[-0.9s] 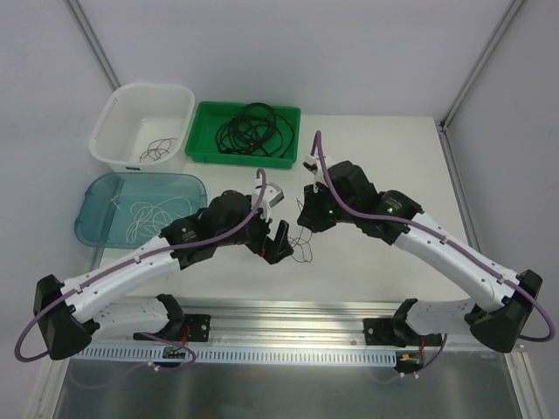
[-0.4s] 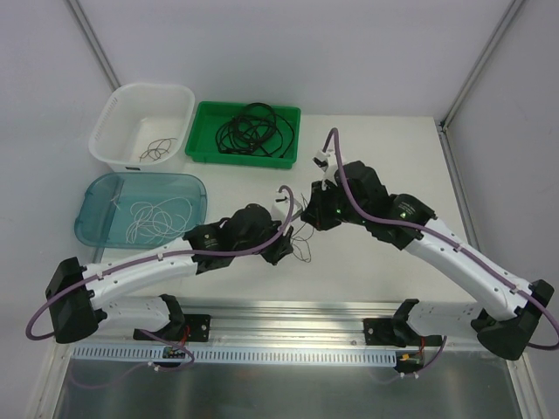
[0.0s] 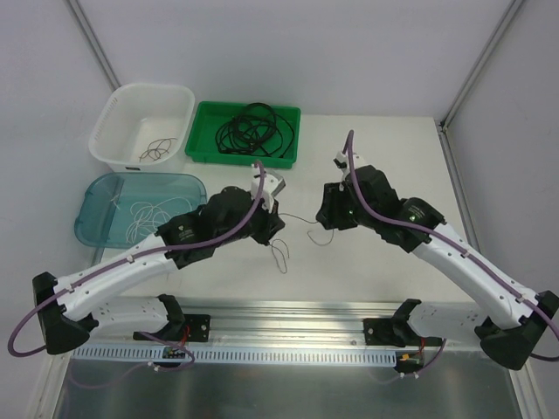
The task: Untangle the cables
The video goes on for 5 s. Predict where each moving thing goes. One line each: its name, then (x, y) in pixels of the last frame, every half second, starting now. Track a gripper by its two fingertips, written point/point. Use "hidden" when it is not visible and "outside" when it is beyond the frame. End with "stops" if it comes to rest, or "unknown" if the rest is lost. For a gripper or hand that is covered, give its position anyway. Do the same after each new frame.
thin brown cable: (295, 238) (263, 179) (210, 132) (158, 125) (158, 143) (155, 148) stops
robot's left gripper: (284, 223)/(284, 223) (266, 165)/(266, 165) (203, 76)/(203, 76) (142, 55)/(142, 54) (134, 99)/(135, 98) (123, 114)/(153, 101) (141, 143)/(178, 138) (124, 227)/(162, 223) (108, 257)/(145, 248) (106, 266)/(141, 252) (107, 270)/(142, 255)
robot's right gripper: (318, 216)/(330, 214) (334, 219)/(365, 212) (341, 228)/(373, 221) (336, 236)/(368, 228) (331, 241)/(361, 232) (335, 240)/(366, 232) (370, 230)/(406, 228) (411, 243)/(446, 248) (432, 253)/(463, 260) stops

